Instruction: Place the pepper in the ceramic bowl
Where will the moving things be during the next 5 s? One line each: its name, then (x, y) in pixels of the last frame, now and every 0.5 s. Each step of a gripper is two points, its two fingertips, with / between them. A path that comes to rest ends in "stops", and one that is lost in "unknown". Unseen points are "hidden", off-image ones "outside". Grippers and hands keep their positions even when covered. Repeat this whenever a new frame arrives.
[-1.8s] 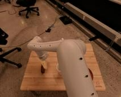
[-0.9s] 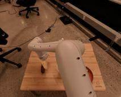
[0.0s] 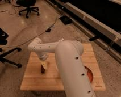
robot's right gripper: (46, 68)/(48, 58) (46, 68)/(48, 58) (46, 68)/(48, 58) (46, 68)/(48, 58) (46, 68)/(48, 58) (46, 68)/(48, 58) (46, 67)/(48, 57) (45, 68)/(48, 58) (45, 69)/(49, 60) (43, 71)/(47, 61) (39, 73)/(44, 63)

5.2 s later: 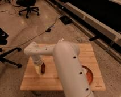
dark red pepper: (43, 68) (45, 67) (46, 65) (47, 63) (49, 61) (50, 59) (52, 58) (55, 59) (58, 60) (61, 61) (64, 62)
robot's right gripper: (39, 73)/(43, 63) (41, 71)/(43, 66) (42, 68)/(42, 68) (42, 66)/(42, 65) (42, 63)/(42, 62) (45, 59)/(46, 59) (49, 57)/(49, 56) (55, 55)/(55, 55) (60, 56)/(60, 55) (66, 56)/(66, 56) (72, 57)/(72, 57)

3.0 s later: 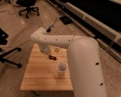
dark red pepper: (52, 58) (55, 59) (58, 60) (61, 61) (64, 62) (67, 63) (70, 64) (74, 65) (77, 66) (80, 67) (83, 68)
robot's right gripper: (49, 57)/(49, 56) (55, 55)/(55, 55) (60, 56)/(60, 55) (66, 56)/(66, 56) (72, 57)/(72, 57) (74, 60)/(74, 59) (75, 62)/(76, 62) (76, 63)/(76, 62) (76, 63)/(77, 63) (76, 64)/(77, 63) (77, 64)/(77, 63)

